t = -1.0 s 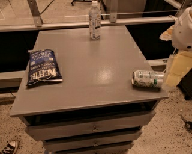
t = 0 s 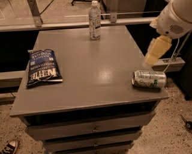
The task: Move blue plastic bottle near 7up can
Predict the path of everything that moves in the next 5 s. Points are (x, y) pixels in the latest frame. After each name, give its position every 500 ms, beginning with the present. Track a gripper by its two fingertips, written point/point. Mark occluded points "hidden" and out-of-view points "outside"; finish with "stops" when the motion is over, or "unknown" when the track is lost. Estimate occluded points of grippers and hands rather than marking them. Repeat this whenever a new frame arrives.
robot gripper: (145, 66)/(151, 25) (131, 53)/(141, 16) (124, 48)/(136, 14) (119, 45)/(133, 14) (114, 41)/(130, 14) (107, 38)/(124, 14) (95, 36)/(112, 14) (87, 36)/(104, 17) (82, 34)/(100, 17) (83, 30)/(93, 21) (86, 27)/(90, 22)

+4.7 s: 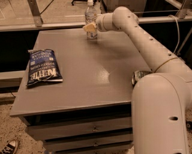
clear plastic water bottle: (91, 20) (93, 19) (101, 20) (112, 22) (123, 24) (132, 30) (136, 38) (136, 43) (138, 45) (139, 46) (140, 46)
robot gripper: (84, 28)/(89, 23) (87, 26)/(91, 22) (95, 28)/(98, 23) (106, 31)/(108, 26) (116, 34)/(119, 28) (125, 40)/(128, 33) (130, 47)/(132, 39) (130, 52)/(132, 43) (131, 55)/(134, 46) (133, 59)/(137, 46) (136, 66)/(144, 43)

